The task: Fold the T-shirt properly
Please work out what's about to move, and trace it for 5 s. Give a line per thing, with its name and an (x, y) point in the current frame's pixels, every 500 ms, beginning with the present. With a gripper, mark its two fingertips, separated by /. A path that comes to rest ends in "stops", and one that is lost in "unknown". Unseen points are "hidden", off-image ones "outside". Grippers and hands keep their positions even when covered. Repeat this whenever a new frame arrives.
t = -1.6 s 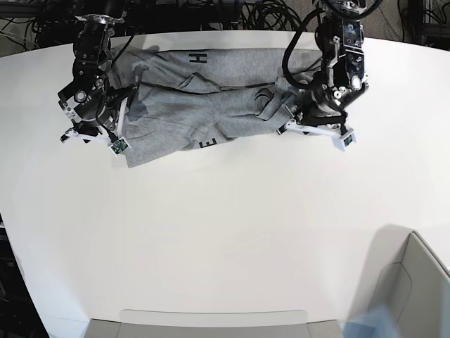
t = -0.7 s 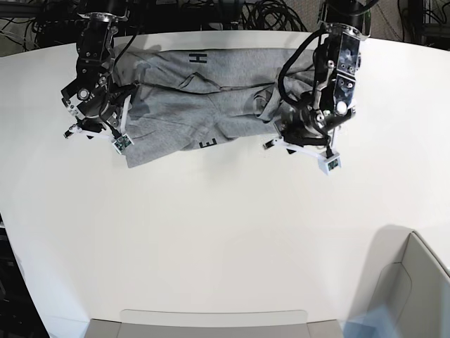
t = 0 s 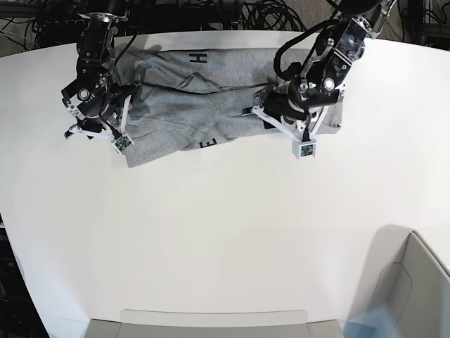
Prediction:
robot's left gripper: (277, 113)/(261, 113) (373, 149)/(361, 159) (340, 126)/(331, 130) (307, 101)/(296, 107) (305, 102)/(294, 109) (295, 106)/(285, 112) (274, 148)/(270, 151) (273, 108)/(267, 111) (279, 98)/(273, 101) (259, 90)/(254, 91) (285, 123)/(284, 123)
robot's right gripper: (115, 115)/(101, 123) (114, 114)/(101, 123) (119, 114)/(105, 122) (118, 113)/(104, 122) (118, 112)/(104, 120) (118, 110)/(104, 118) (117, 109)/(103, 118) (117, 111)/(103, 119) (119, 111)/(105, 119) (103, 117)/(88, 123) (102, 120)/(88, 127)

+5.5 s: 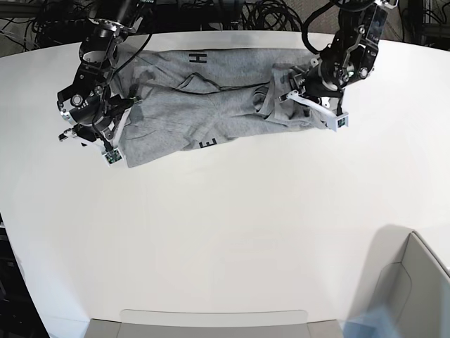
grey T-shirt with black lettering: (221, 99) (221, 99) (221, 99) (219, 99) (223, 100) (221, 101) (190, 103) (173, 108) (184, 107) (215, 102) (244, 99)
robot's left gripper: (288, 94)/(286, 94) (288, 93)/(286, 94) (287, 93)/(286, 93) (288, 92)/(286, 93) (282, 90)/(281, 91) (272, 86)/(271, 86) (244, 123)/(243, 123) (249, 147)/(248, 148) (334, 114)/(332, 114) (352, 97)/(351, 97) (355, 93)/(354, 94)
robot's right gripper: (117, 126)/(102, 132) (99, 128)/(83, 131) (139, 129)/(125, 134) (127, 99)/(115, 100) (156, 111)/(145, 113) (162, 114)/(160, 114) (117, 133)/(114, 133) (86, 145)/(84, 145) (112, 152)/(109, 154) (210, 127)/(208, 129) (266, 100)/(264, 103)

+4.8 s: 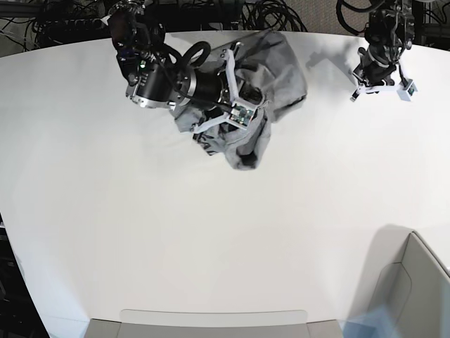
grey T-shirt with black lettering: (243, 97) (246, 101) (248, 106) (231, 125) (208, 148) (212, 143) (212, 141) (213, 137) (216, 136) (219, 134) (219, 133)
robot's left gripper: (353, 92)/(352, 93) (355, 93)/(354, 93) (355, 93)/(354, 94) (351, 90)/(350, 90) (348, 94)/(347, 95) (341, 94)/(340, 95) (341, 103)/(340, 104) (341, 103)/(340, 104) (338, 103)/(337, 103) (336, 102)/(335, 103) (333, 108)/(332, 109)
robot's right gripper: (255, 105)/(253, 108) (277, 84)/(276, 88) (256, 110)/(254, 112) (191, 168)/(188, 169) (234, 154)/(231, 156) (269, 129)/(254, 149) (193, 167)/(193, 167) (240, 106)/(240, 106) (240, 149)/(240, 149) (259, 188)/(259, 188) (278, 210)/(278, 211)

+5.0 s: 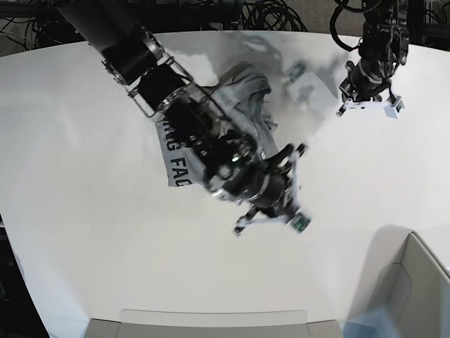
grey T-shirt with black lettering: (219, 133) (227, 140) (235, 146) (252, 142) (256, 140) (268, 141) (312, 144) (348, 146) stops
robot's left gripper: (333, 108)/(332, 109) (213, 127)/(212, 127) (231, 100)/(231, 100) (278, 180)/(278, 180) (243, 167)/(242, 167) (228, 119)/(228, 119) (300, 127)/(300, 127) (312, 155)/(312, 155) (345, 174)/(345, 174) (363, 116)/(362, 116) (356, 56)/(355, 56)
robot's right gripper: (278, 210)/(278, 211) (134, 195)/(134, 195) (164, 160)/(164, 160) (217, 112)/(217, 112) (129, 165)/(129, 165) (126, 145)/(126, 145) (126, 143)/(126, 143) (126, 145)/(126, 145) (129, 151)/(129, 151) (144, 107)/(144, 107) (137, 62)/(137, 62)

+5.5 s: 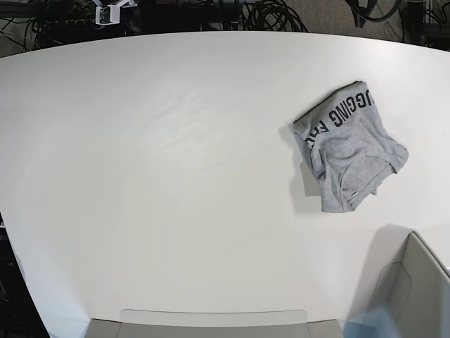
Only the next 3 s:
robot's left gripper: (353, 11)/(353, 11) outside outside outside outside outside unknown
robot's right gripper: (133, 28)/(133, 28) (127, 5)/(127, 5) (123, 9)/(123, 9) (116, 14)/(116, 14) (103, 21)/(102, 21) (104, 21)/(104, 21) unknown

